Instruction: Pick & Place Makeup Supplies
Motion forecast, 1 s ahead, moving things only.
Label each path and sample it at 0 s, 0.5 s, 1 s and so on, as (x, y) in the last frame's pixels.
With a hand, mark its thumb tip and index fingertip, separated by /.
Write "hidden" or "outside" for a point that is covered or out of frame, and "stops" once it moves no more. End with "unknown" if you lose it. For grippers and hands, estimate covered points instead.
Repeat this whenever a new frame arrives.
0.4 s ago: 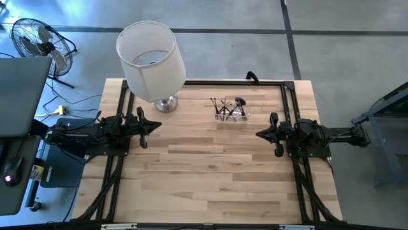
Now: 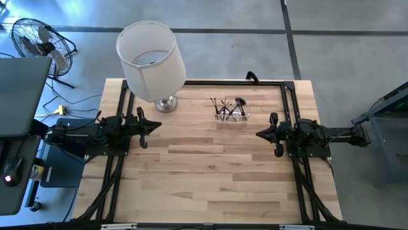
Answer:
human hand: outside (0, 182)/(4, 170) (0, 171)/(7, 161)

